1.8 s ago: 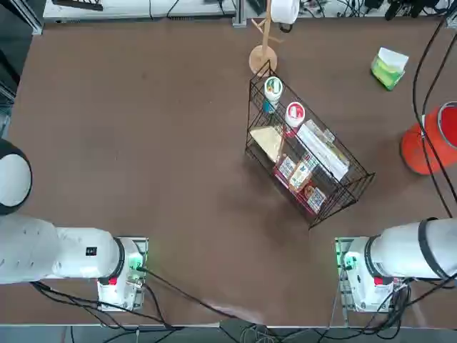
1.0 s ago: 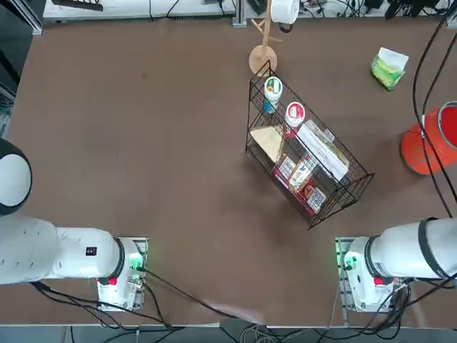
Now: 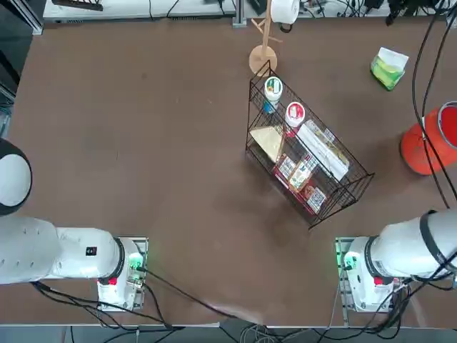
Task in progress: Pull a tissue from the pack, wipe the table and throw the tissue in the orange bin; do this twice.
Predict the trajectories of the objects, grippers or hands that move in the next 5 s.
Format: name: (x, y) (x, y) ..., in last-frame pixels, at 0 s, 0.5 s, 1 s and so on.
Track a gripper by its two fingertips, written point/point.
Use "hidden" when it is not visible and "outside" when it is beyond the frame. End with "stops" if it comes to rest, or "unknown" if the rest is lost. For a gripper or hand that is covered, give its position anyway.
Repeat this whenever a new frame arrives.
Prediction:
white tissue: (393, 58) (393, 58) (393, 58) (393, 58) (393, 58) (393, 58) (393, 58) (393, 58) (394, 58) (395, 57) (399, 50)
right gripper: (388, 25)/(407, 19) (390, 34)/(402, 27) (392, 41)/(397, 36) (391, 46)/(394, 45) (387, 54)/(389, 54) (389, 57)/(392, 57) (389, 60)/(392, 60) (388, 63)/(391, 63) (389, 63)/(391, 64) (392, 57)/(394, 58) (399, 45)/(401, 46)

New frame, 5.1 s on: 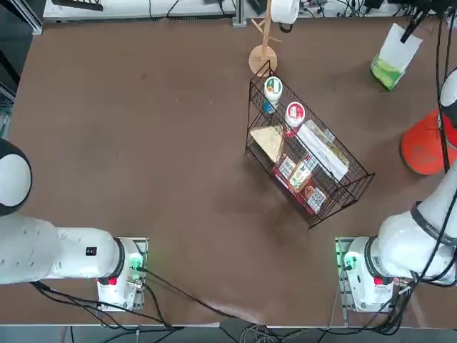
white tissue: (400, 47) (398, 41) (378, 64) (352, 81) (335, 94) (326, 103) (326, 110) (329, 118) (331, 124) stops
right gripper: (401, 41)/(403, 42) (393, 41)/(396, 41) (368, 58)/(371, 58) (348, 71)/(350, 71) (333, 83)/(336, 83) (326, 91)/(329, 91) (327, 99)/(330, 99) (329, 110)/(332, 110) (329, 117)/(332, 117) (326, 121)/(329, 121) (323, 125)/(326, 125)

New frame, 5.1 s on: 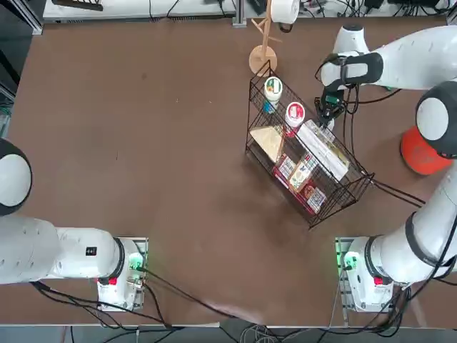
right gripper: (322, 126)/(325, 126) (321, 128)/(324, 128) (320, 129)/(323, 129) (320, 130)/(323, 130) (322, 130)/(325, 130) (323, 131)/(326, 131) (323, 131)/(326, 131) (323, 129)/(326, 129) (327, 130)/(330, 130) (331, 128)/(334, 128) (335, 126)/(338, 126)

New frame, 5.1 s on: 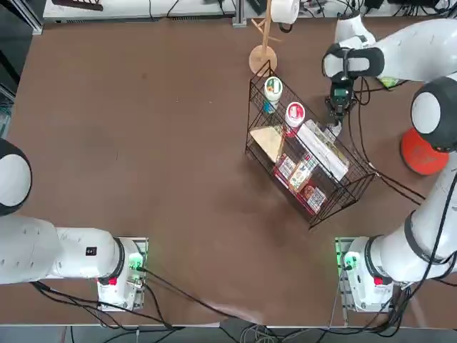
white tissue: (335, 129) (339, 121) (342, 113) (345, 106) (363, 96) (410, 92) (444, 98) (455, 118) (456, 128) (452, 124) (453, 121)
right gripper: (336, 125)/(339, 125) (343, 113)/(346, 113) (350, 102)/(353, 102) (356, 91)/(360, 91) (381, 79)/(385, 79) (405, 73)/(409, 73) outside outside outside outside outside

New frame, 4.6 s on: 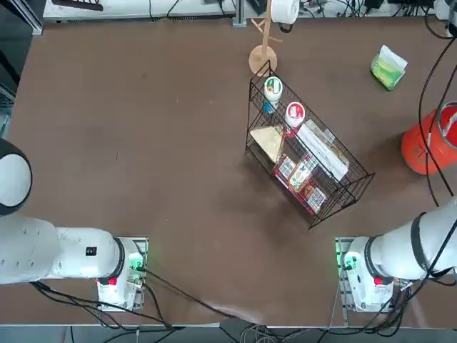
right gripper: outside outside outside outside outside (407, 55)/(411, 56) (397, 58)/(401, 59) (388, 61)/(392, 62) (386, 64)/(389, 64) stops

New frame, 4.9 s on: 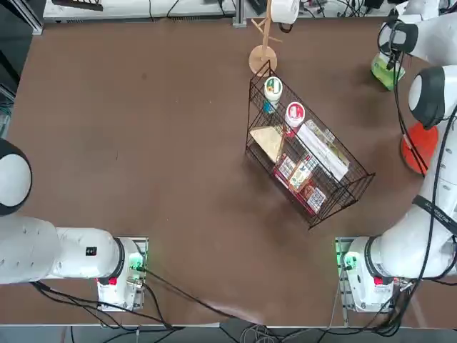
white tissue: (393, 60) (394, 52) (394, 45) (386, 50) (368, 68) (347, 99) (339, 106) (332, 112) (330, 116) (327, 121) (327, 124)
right gripper: (388, 69)/(390, 69) (390, 58)/(392, 58) (392, 47)/(394, 48) (383, 48)/(385, 49) (362, 62)/(364, 63) (344, 91)/(346, 91) (336, 99)/(339, 99) (330, 106)/(333, 107) (327, 112)/(330, 113) (325, 119)/(328, 119) (324, 124)/(327, 125)

